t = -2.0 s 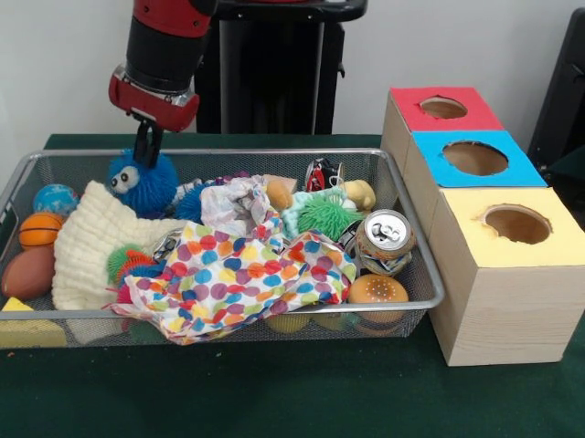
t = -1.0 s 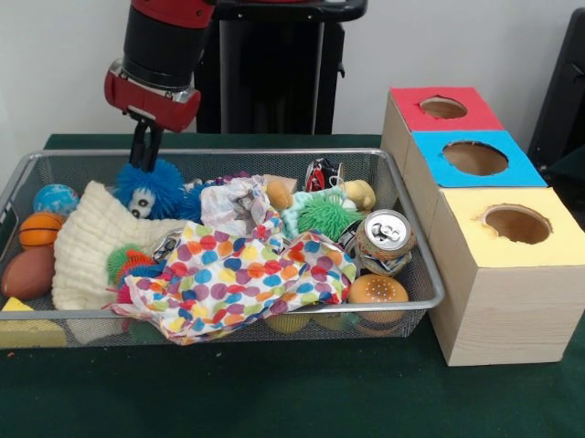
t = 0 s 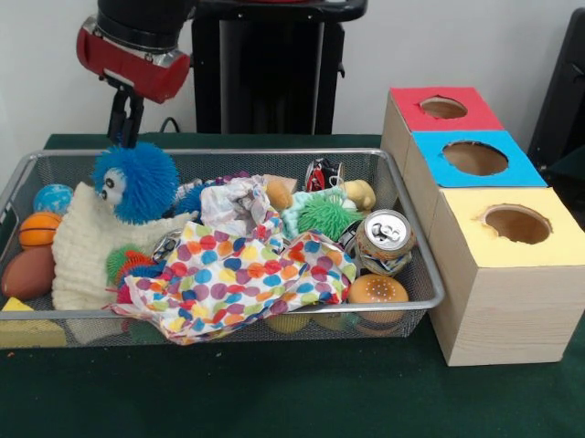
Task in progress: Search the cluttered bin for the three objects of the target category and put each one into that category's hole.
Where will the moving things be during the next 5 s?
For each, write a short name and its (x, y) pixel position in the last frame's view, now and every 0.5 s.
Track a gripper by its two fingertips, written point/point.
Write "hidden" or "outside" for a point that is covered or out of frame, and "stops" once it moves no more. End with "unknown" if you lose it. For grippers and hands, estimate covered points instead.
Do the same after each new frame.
blue spiky ball with eyes: (136, 183) (123, 172) (111, 185) (102, 240) (56, 296) stops
gripper: (116, 143)/(116, 143) (97, 124)/(97, 124) (91, 124)/(91, 124) (109, 132)/(72, 117) (105, 133)/(69, 117) (115, 143)/(77, 127) (166, 166)/(127, 152) (166, 166)/(131, 153) (149, 159)/(116, 145) (178, 157)/(146, 143) (190, 158)/(159, 145)

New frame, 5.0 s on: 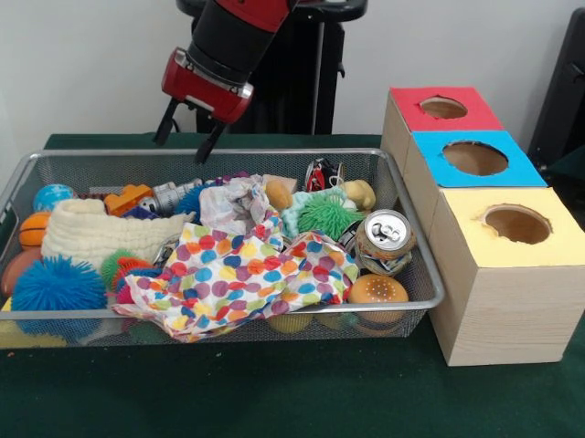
blue spiky ball: (200, 206) (200, 206) (200, 206) (200, 206) (200, 206) (200, 206) (202, 206) (199, 208) (188, 213) (185, 215) (191, 218)
crumpled whitish paper: (233, 208) (233, 208) (233, 208) (233, 208) (233, 208) (233, 208) (237, 209) (236, 213) (229, 219) (228, 222) (234, 226)
gripper: (190, 158)/(159, 144) (185, 158)/(155, 145) (185, 159)/(155, 146) (182, 169)/(152, 156) (177, 183)/(147, 170) (192, 190)/(162, 178) (233, 191)/(204, 181) (227, 199)/(197, 189) (188, 233)/(156, 224) (185, 240)/(153, 232) (183, 244)/(178, 243)

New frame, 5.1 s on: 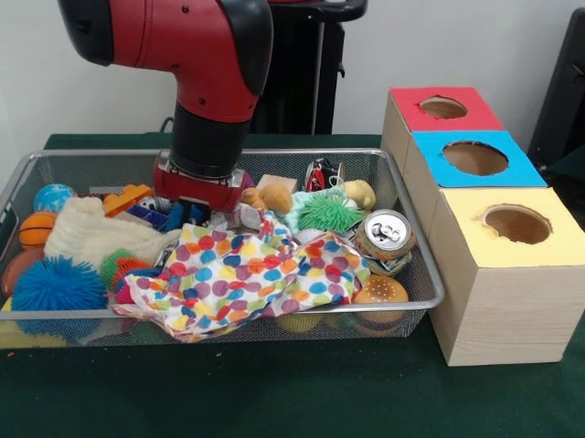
blue spiky ball: (192, 218) (200, 219) (206, 215) (202, 212) (178, 203) (131, 200) (119, 200) (123, 202) (124, 203) (117, 202) (113, 206)
cream knitted cloth: (101, 245) (103, 245) (104, 245) (104, 244) (101, 240) (94, 235) (89, 235) stops
crumpled whitish paper: (236, 226) (246, 228) (250, 228) (248, 227) (240, 222) (234, 221) stops
gripper: (184, 246)/(183, 246) (195, 256)/(195, 256) (200, 250)/(199, 250) (199, 246)/(199, 246) (171, 228)/(171, 228) (108, 201)/(108, 201) (94, 202)/(94, 202) (102, 206)/(102, 206) (107, 209)/(106, 209) (95, 208)/(95, 208) (87, 212)/(87, 212)

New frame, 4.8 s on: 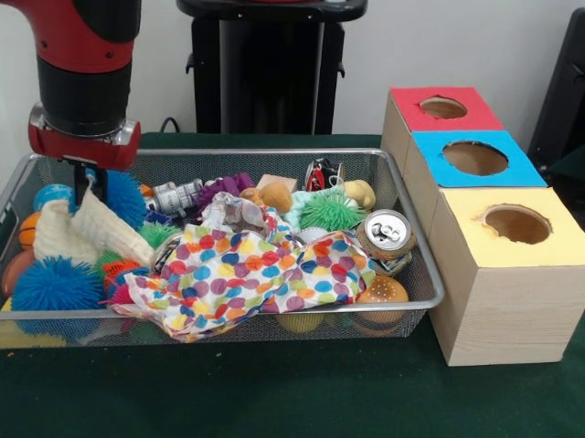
blue spiky ball: (109, 202) (119, 211) (115, 213) (102, 211) (101, 211) (101, 215) (94, 223) (95, 225) (112, 221) (129, 220) (129, 220)
cream knitted cloth: (86, 235) (87, 239) (86, 239) (82, 239) (81, 239) (82, 241) (80, 247) (79, 251) (83, 253) stops
gripper: (85, 208)/(84, 208) (103, 224)/(103, 224) (93, 222)/(93, 222) (75, 219)/(75, 219) (74, 219)/(74, 219) (76, 223)/(76, 223) (66, 236)/(66, 236) (56, 247)/(51, 246) (71, 250)/(33, 242) (77, 242)/(36, 232) (158, 219)/(116, 208)

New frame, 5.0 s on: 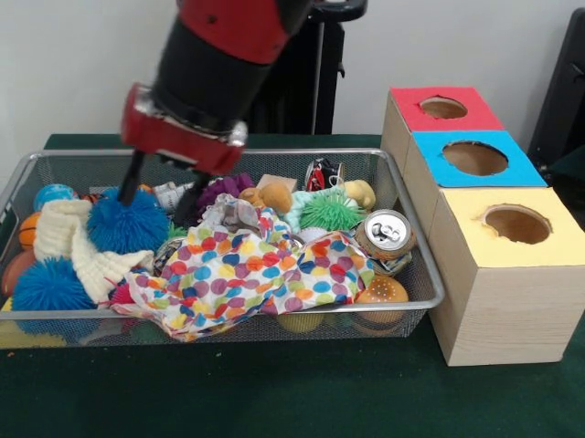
large polka-dot sheet: (209, 282) (209, 282) (209, 282) (209, 282) (208, 284) (209, 284) (209, 284) (205, 308) (198, 327) (195, 334) (194, 336)
gripper: (153, 220)/(111, 209) (242, 220)/(204, 211) (206, 237)/(166, 229) (163, 238)/(125, 230) (193, 239)/(161, 234) (217, 245)/(189, 241) (232, 248)/(204, 244) (239, 273)/(203, 266) (235, 341)/(194, 331) (229, 357)/(229, 357) (228, 365)/(228, 365)

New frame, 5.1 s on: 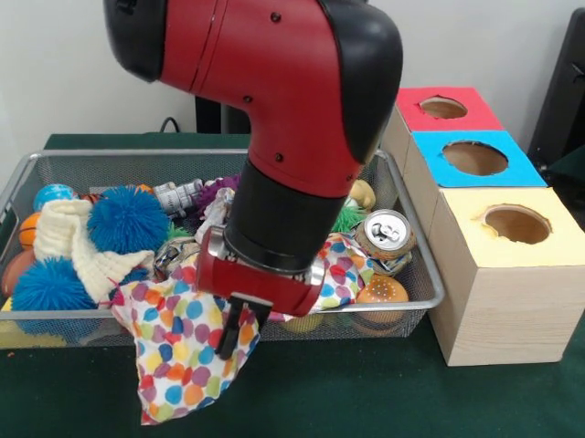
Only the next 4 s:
large polka-dot sheet: (194, 337) (239, 266) (260, 216) (254, 210) (190, 232) (103, 235) (131, 224) (171, 188) (171, 153)
gripper: (226, 360)/(226, 360) (229, 269)/(229, 269) (223, 209)/(223, 209) (220, 194)/(220, 194) (153, 222)/(153, 222) (56, 220)/(56, 220) (78, 215)/(78, 215) (137, 182)/(137, 182) (113, 101)/(113, 101)

